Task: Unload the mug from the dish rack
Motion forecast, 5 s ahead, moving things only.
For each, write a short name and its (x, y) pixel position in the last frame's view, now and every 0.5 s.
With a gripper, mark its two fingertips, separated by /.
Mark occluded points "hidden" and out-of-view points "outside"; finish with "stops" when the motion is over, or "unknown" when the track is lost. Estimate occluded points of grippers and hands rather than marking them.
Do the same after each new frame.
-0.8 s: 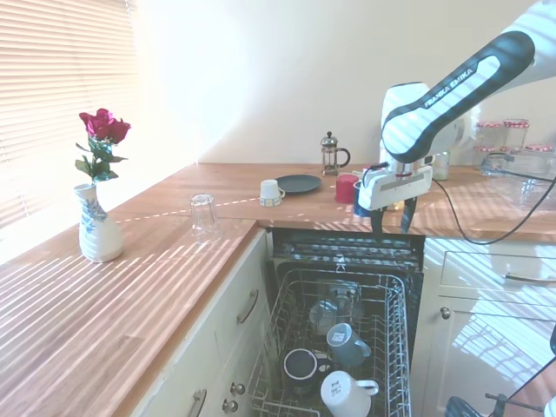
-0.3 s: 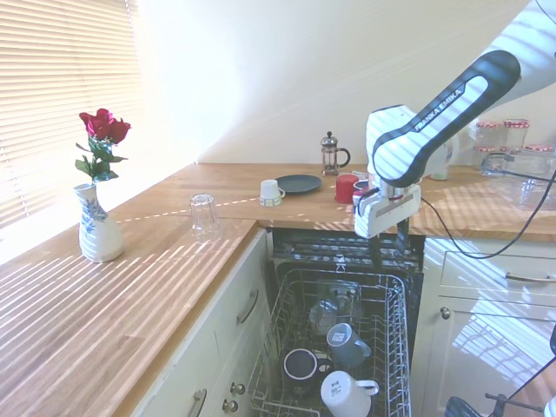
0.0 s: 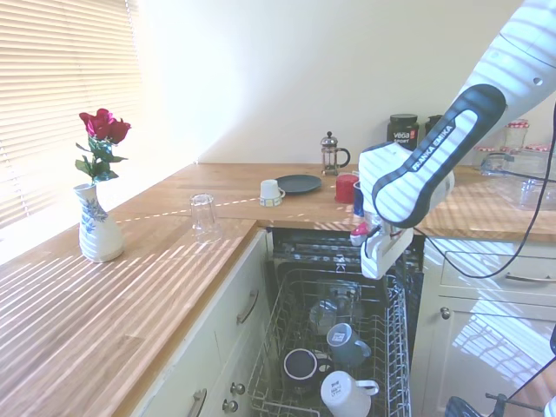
white mug: (347, 396) (347, 396) (347, 396) (347, 396) (347, 396) (347, 396) (345, 397) (341, 390) (336, 378) (326, 351) (315, 286)
gripper: (400, 285)/(386, 303) (383, 329)/(378, 355) (372, 359)/(371, 388) (370, 369)/(373, 396) (367, 379)/(371, 406) (368, 382)/(372, 407) (369, 391)/(371, 405) (363, 399)/(363, 403) (362, 385)/(362, 386) (351, 357)/(351, 358) (338, 291)/(338, 292)

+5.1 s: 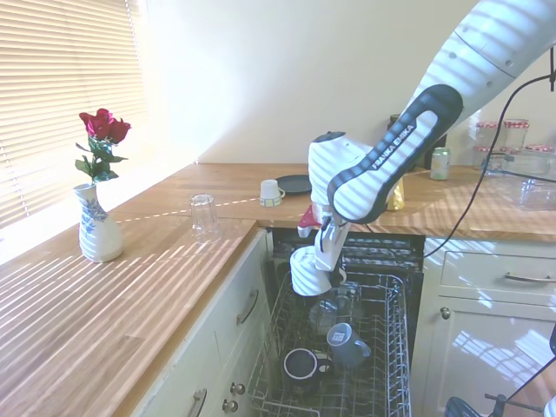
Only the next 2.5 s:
white mug: (313, 271) (321, 231) (329, 208) (337, 207) stops
gripper: (337, 279)/(337, 279) (343, 228)/(343, 228) (348, 219)/(348, 219) (354, 221)/(354, 221) (354, 220)/(354, 220) (349, 219)/(349, 219)

